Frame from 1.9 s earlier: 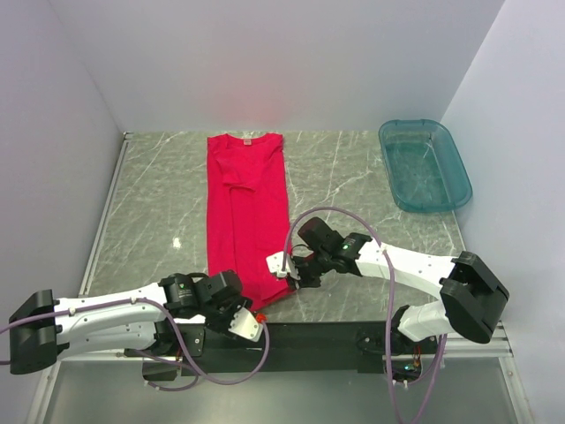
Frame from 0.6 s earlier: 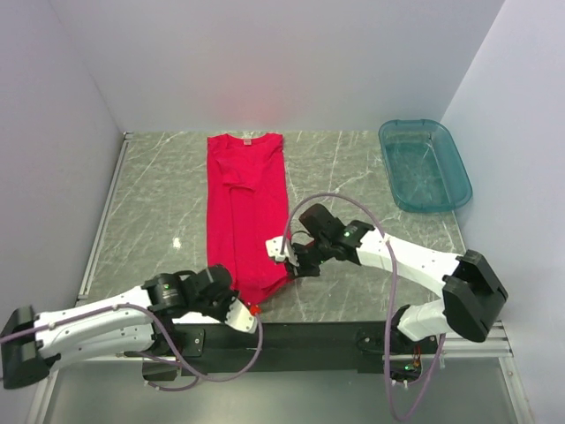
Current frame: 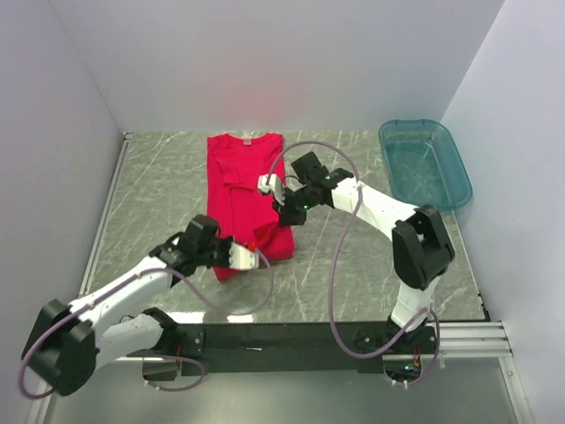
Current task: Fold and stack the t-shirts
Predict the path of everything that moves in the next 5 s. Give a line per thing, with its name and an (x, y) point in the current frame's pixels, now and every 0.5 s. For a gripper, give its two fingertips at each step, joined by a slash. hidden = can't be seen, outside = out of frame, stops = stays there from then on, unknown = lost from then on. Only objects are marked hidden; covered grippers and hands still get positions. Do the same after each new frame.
red t-shirt: (249, 207) (248, 195) (248, 192) stops
robot's left gripper: (232, 249)/(232, 249) (231, 201)/(231, 201) (231, 187)/(231, 187) (226, 181)/(226, 181) (227, 183)/(227, 183) (224, 171)/(229, 182) (201, 142)/(223, 164) (215, 225)/(220, 246) (215, 235)/(217, 245) (214, 238)/(214, 238) (215, 241)/(215, 241)
robot's right gripper: (279, 226)/(279, 226) (275, 210)/(275, 210) (275, 191)/(275, 191) (271, 182)/(271, 182) (272, 183)/(272, 183) (270, 179)/(277, 172) (282, 201)/(289, 189) (286, 244)/(282, 229) (284, 238)/(281, 223) (284, 245)/(280, 231) (282, 234)/(281, 233)

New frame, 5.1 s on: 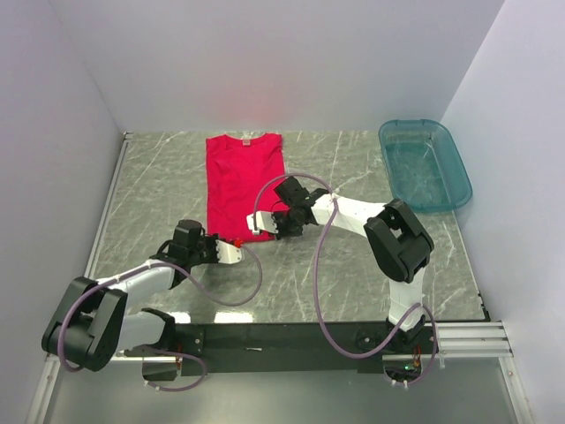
red t-shirt: (246, 190) (249, 200) (254, 210) (256, 214) (256, 214) (256, 208) (256, 199) (256, 190) (256, 183) stops
robot's left gripper: (216, 242)/(216, 242) (222, 261)/(222, 261) (221, 272)/(221, 273) (221, 266)/(221, 275) (221, 270)/(221, 270) (221, 255)/(221, 255) (223, 210)/(223, 210) (224, 172)/(224, 172) (224, 158)/(224, 158) (224, 156)/(224, 156) (221, 154)/(221, 154)
robot's right gripper: (282, 234)/(282, 234) (291, 255)/(291, 255) (289, 253)/(289, 253) (290, 256)/(290, 256) (292, 258)/(292, 258) (292, 245)/(292, 245) (287, 198)/(287, 198) (279, 163)/(279, 163) (281, 151)/(281, 151) stops

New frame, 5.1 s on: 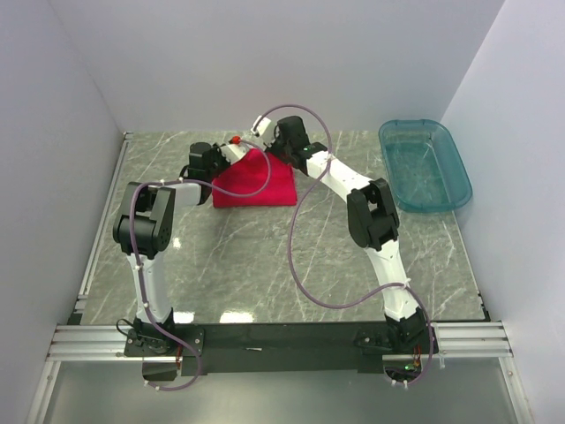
red t-shirt: (254, 179) (253, 177) (252, 177) (253, 177) (253, 177) (253, 177) (253, 177) (253, 177) (253, 177) (253, 177) (263, 189)
robot's left gripper: (220, 153)/(220, 153) (216, 151)/(216, 151) (216, 152)/(216, 152) (217, 154)/(217, 154) (196, 129)/(218, 140) (212, 152)/(224, 152) (235, 166)/(243, 161) (228, 166)/(236, 160) (228, 160)/(237, 155) (205, 179)/(218, 171) (206, 206)/(219, 198)
robot's right gripper: (280, 151)/(280, 151) (278, 144)/(278, 144) (279, 145)/(279, 145) (280, 144)/(280, 144) (282, 151)/(293, 138) (273, 158)/(276, 156) (271, 157)/(273, 157) (297, 154)/(298, 155) (294, 165)/(301, 167) (286, 185)/(298, 187) (294, 208)/(294, 208)

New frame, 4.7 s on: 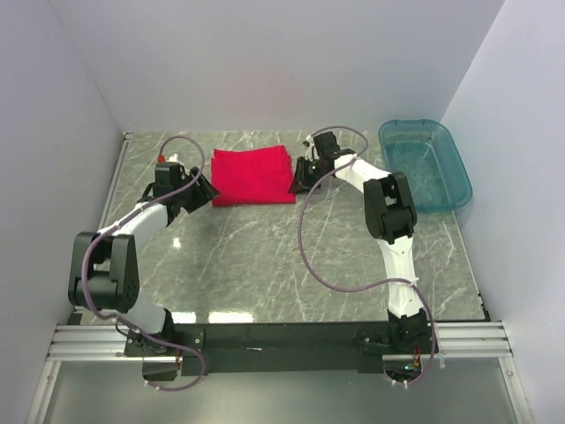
red t-shirt: (253, 177) (272, 199) (278, 207) (278, 208) (278, 208) (278, 208) (278, 208) (279, 208) (280, 208) (283, 207) (288, 204)
robot's left gripper: (207, 200)/(219, 193) (209, 219)/(221, 212) (252, 207)/(259, 205) (260, 216)/(264, 213) (262, 217)/(266, 214) (261, 217)/(266, 214) (261, 217)/(266, 214) (261, 217)/(266, 214) (261, 216)/(266, 214) (260, 216)/(265, 214) (256, 217)/(262, 214)
robot's right gripper: (289, 193)/(292, 194) (308, 226)/(308, 226) (331, 205)/(337, 204) (319, 188)/(324, 189) (314, 186)/(319, 187) (317, 187)/(321, 187) (319, 186)/(323, 187) (319, 186)/(319, 186) (326, 192)/(326, 192) (333, 188)/(333, 188) (341, 181)/(350, 181)

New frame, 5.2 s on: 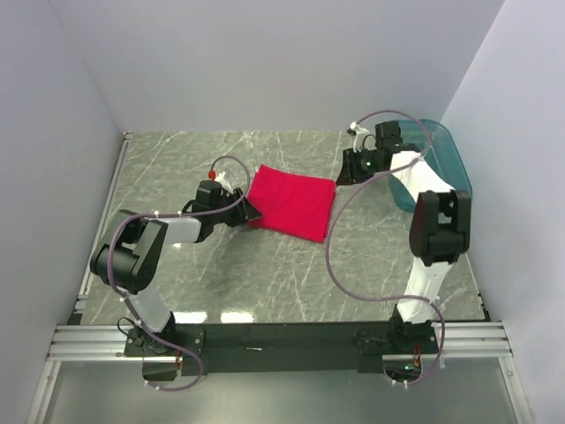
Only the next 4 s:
red t-shirt: (290, 203) (287, 201) (287, 200) (287, 200) (287, 200) (285, 199) (189, 174) (169, 170) (169, 170)
robot's left gripper: (255, 217)/(262, 214) (276, 182)/(280, 179) (271, 184)/(274, 180) (246, 154)/(257, 152) (243, 197)/(257, 194) (258, 197)/(258, 197) (159, 182)/(159, 182) (116, 174)/(138, 164) (151, 173)/(178, 166)
robot's right gripper: (336, 184)/(341, 182) (296, 236)/(296, 236) (302, 233)/(302, 234) (321, 201)/(330, 194) (343, 208)/(362, 198) (346, 207)/(363, 197) (345, 208)/(361, 198) (346, 209)/(361, 199) (371, 196)/(399, 187)

